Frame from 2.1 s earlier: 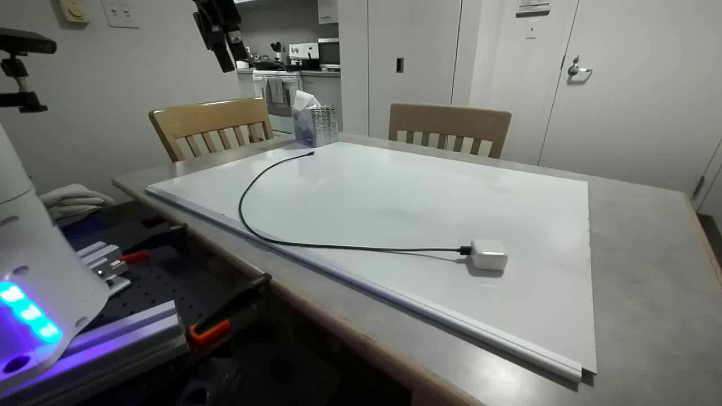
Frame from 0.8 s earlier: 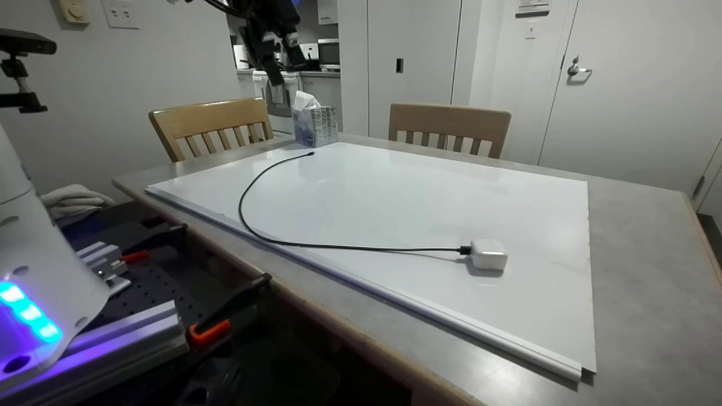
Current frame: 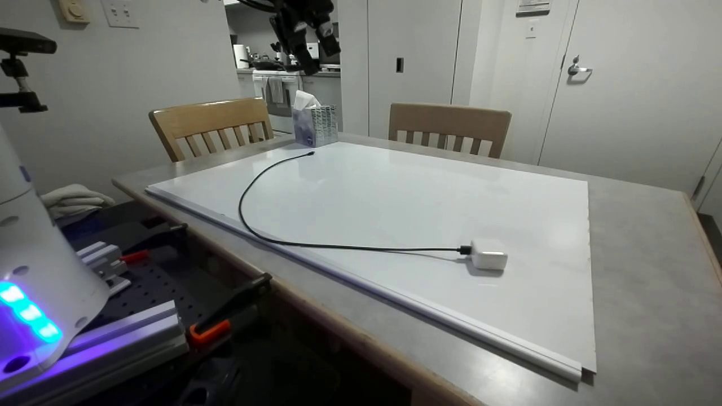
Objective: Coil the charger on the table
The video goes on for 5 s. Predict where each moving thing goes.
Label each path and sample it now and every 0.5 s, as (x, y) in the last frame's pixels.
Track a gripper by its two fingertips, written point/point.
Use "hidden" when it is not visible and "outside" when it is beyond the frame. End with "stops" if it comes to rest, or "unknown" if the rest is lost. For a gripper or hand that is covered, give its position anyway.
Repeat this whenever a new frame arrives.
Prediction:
gripper: (335, 53)/(314, 72) (348, 58)/(337, 74) (398, 59)/(382, 66) (431, 99)/(416, 91) (419, 122)/(406, 103) (413, 146)/(402, 116) (414, 145)/(402, 115) (436, 181)/(418, 147) (465, 206)/(441, 172) (468, 236)/(446, 198) (473, 252)/(448, 213)

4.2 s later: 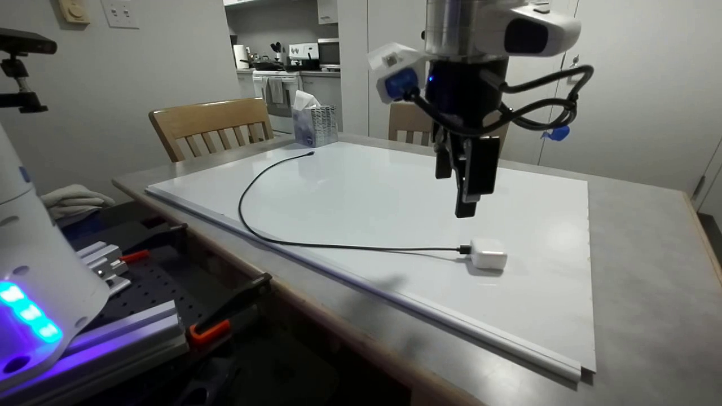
white charger brick: (489, 255) (489, 255) (489, 255) (489, 255) (489, 255) (489, 255) (489, 255) (490, 256) (496, 263) (493, 244) (477, 197)
gripper: (467, 214)/(444, 180) (468, 246)/(445, 207) (480, 257)/(453, 218) (500, 270)/(471, 229) (502, 270)/(472, 231) (511, 265)/(480, 229) (501, 258)/(471, 224) (503, 281)/(476, 242) (495, 276)/(481, 255) (495, 260)/(477, 242) (480, 199)/(461, 187)

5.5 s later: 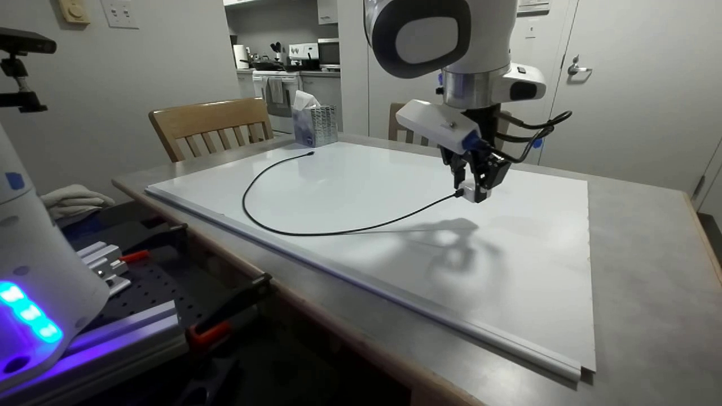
white charger brick: (475, 191) (450, 154) (448, 152) (430, 150) (403, 150) (370, 151) (356, 153) (346, 159) (352, 164) (373, 162) (374, 160)
black charger cable: (316, 208) (316, 195) (316, 194) (311, 194) (303, 195) (292, 197) (289, 198) (289, 199) (291, 198) (292, 194) (293, 192)
gripper: (480, 199)/(461, 188) (458, 160)/(439, 153) (457, 159)/(438, 153) (424, 154)/(406, 149) (423, 157)/(405, 151) (372, 160)/(355, 153) (370, 161)/(353, 154) (341, 163)/(325, 156) (356, 173)/(340, 168) (384, 167)/(367, 165) (381, 164)/(364, 163)

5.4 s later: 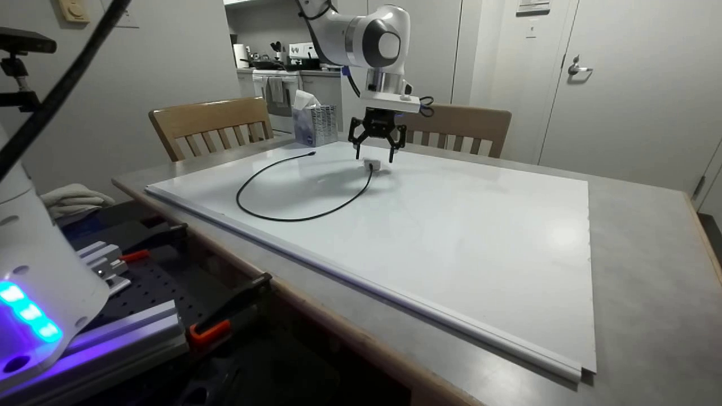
gripper: (388, 162)/(359, 159) (380, 147)/(348, 139) (365, 141)/(333, 132) (348, 140)/(325, 134) (348, 143)/(327, 137) (329, 126)/(311, 130) (331, 126)/(317, 133) (334, 125)/(324, 127) (319, 131)/(306, 131) (311, 140)/(300, 139) (312, 146)/(303, 145)

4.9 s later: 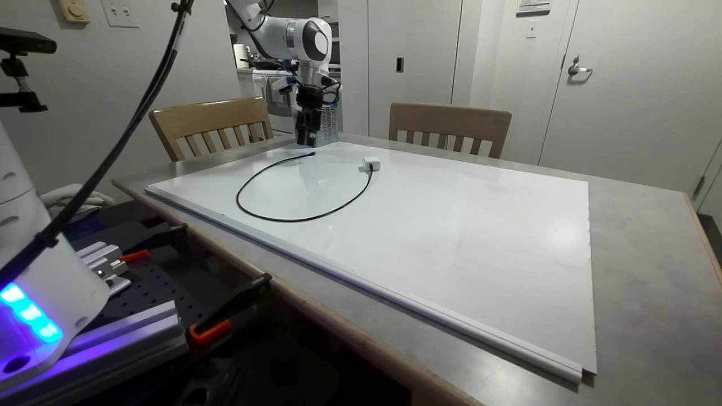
gripper: (311, 146)/(301, 144) (317, 148)/(309, 145) (316, 149)/(309, 146) (311, 154)/(306, 151) (308, 153)/(306, 151) (306, 153)/(305, 151) (303, 156)/(302, 151) (300, 154)/(301, 151) (297, 153)/(297, 153) (298, 155)/(298, 155) (322, 159)/(322, 158)

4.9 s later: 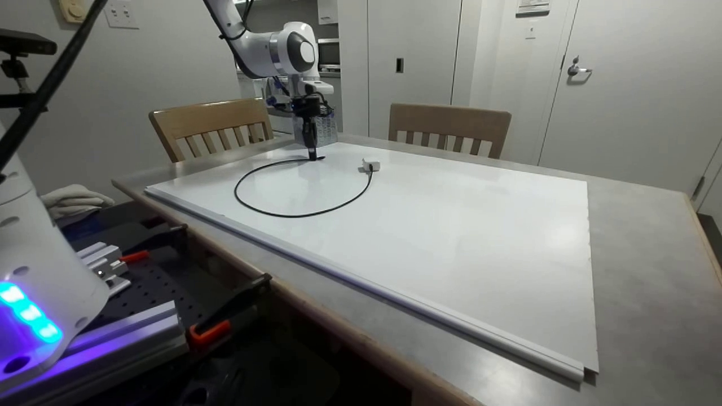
black charger cable: (293, 188) (299, 187) (305, 186) (317, 183) (323, 182) (325, 182) (331, 181) (335, 181) (335, 182) (345, 180) (348, 181)
gripper: (315, 158)/(315, 158) (323, 158)/(323, 158) (339, 156)/(339, 156) (367, 154)/(367, 154) (379, 156)/(379, 156) (378, 157)/(379, 157) (393, 154)/(394, 154) (404, 166)/(405, 165) (403, 170)/(404, 169) (420, 169)/(422, 169) (404, 171)/(405, 171)

